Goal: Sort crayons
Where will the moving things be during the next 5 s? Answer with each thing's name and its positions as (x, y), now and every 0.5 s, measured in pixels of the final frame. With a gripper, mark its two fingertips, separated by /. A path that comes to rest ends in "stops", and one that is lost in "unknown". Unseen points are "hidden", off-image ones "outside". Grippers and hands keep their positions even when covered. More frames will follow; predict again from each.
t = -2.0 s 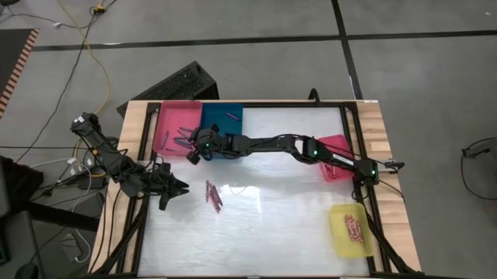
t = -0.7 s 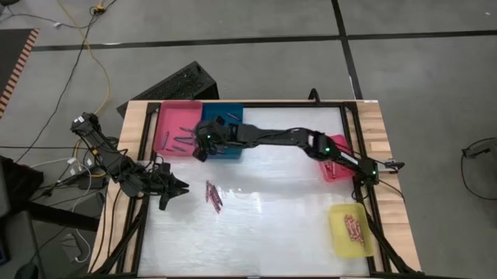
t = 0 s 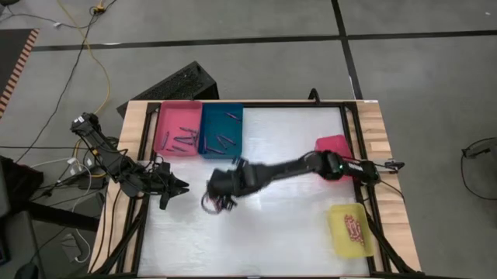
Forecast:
robot's right gripper: (225, 181)/(227, 177) (219, 200)/(220, 196) (219, 195)/(222, 192) (220, 195)/(222, 192) (218, 197)/(221, 193) (220, 197)/(222, 193) (221, 196)/(221, 195) (221, 195)/(221, 195) (218, 185)/(218, 184) (209, 155)/(209, 155) (217, 130)/(217, 130)

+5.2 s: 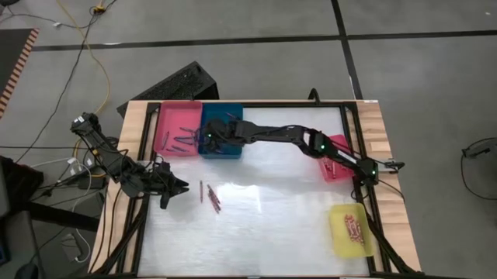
pink crayon: (214, 204) (214, 204) (214, 204) (214, 204) (214, 204) (214, 204) hidden hidden hidden hidden (203, 212)
robot's right gripper: (216, 132)/(217, 132) (222, 132)/(222, 132) (221, 133)/(221, 132) (221, 132)/(222, 131) (215, 130)/(219, 126) (214, 162)/(217, 158) (213, 201)/(216, 195) (212, 197)/(216, 192) (212, 198)/(215, 193) (214, 199)/(217, 195) (215, 198)/(216, 198)

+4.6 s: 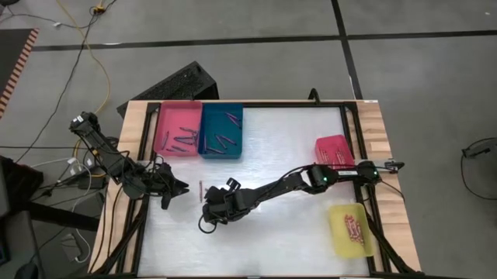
pink crayon: (214, 194) (214, 189) (220, 177) (226, 168) (228, 164) stops
pink crayon: hidden (203, 212) (184, 229) (171, 240) (164, 246) hidden hidden hidden hidden hidden hidden
robot's left gripper: (189, 186)/(189, 190) (189, 186)/(189, 190) (189, 186)/(189, 190) (185, 208)/(185, 211) (175, 224)/(175, 224) (152, 242)/(152, 242) (144, 255)/(144, 255) (145, 255)/(145, 255) (151, 255)/(151, 255) (163, 246)/(163, 246) (175, 237)/(175, 237)
robot's right gripper: (214, 199)/(217, 195) (215, 199)/(215, 199) (214, 198)/(215, 198) (211, 202)/(211, 202) (216, 196)/(216, 196) (220, 196)/(220, 196) (222, 197)/(222, 197) (224, 200)/(224, 200) stops

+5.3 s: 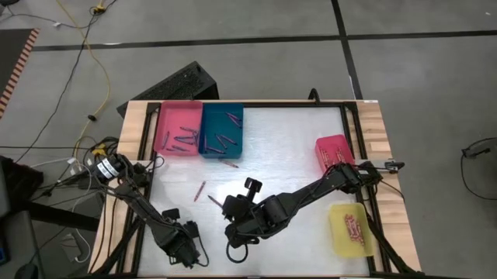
magenta crayon: (216, 202) (219, 197) (223, 190) (228, 181) (232, 173) (233, 168) stops
robot's left gripper: (182, 230)/(182, 230) (210, 214)/(210, 214) (212, 222)/(212, 222) (192, 249)/(192, 249) (174, 255)/(173, 261) (178, 252)/(178, 260) (182, 249)/(181, 256) (185, 246)/(185, 253) stops
robot's right gripper: (230, 199)/(230, 199) (231, 198)/(231, 198) (253, 196)/(253, 196) (243, 192)/(243, 190) (231, 199)/(229, 189) (238, 202)/(235, 193) (244, 201)/(241, 193) (244, 198)/(243, 197) (245, 199)/(245, 199) (280, 202)/(280, 202) (298, 234)/(298, 233)

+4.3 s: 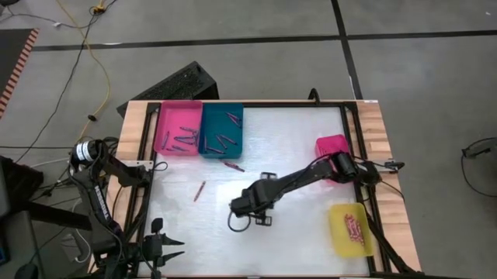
robot's right gripper: (266, 198)/(266, 198) (288, 219)/(288, 219) (315, 246)/(315, 245) (358, 238)/(359, 238) (360, 233)/(360, 233) (350, 231)/(352, 231) (342, 233)/(347, 230) (274, 202)/(277, 198) (246, 175)/(248, 170) (242, 176)/(243, 171) (241, 171)/(242, 167)

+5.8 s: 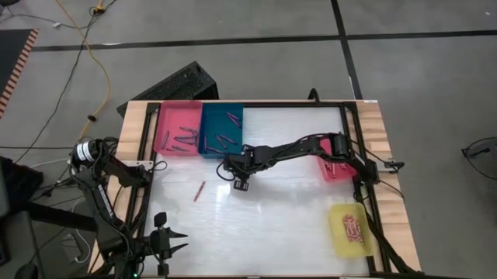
robot's right gripper: (239, 172)/(240, 168) (243, 173)/(243, 173) (239, 184)/(239, 184) (223, 168)/(223, 168) (222, 135)/(222, 135) (226, 132)/(226, 131) (227, 136)/(230, 134) (225, 143)/(228, 138) (274, 164)/(276, 157) (268, 184)/(271, 178) (241, 178)/(244, 173)

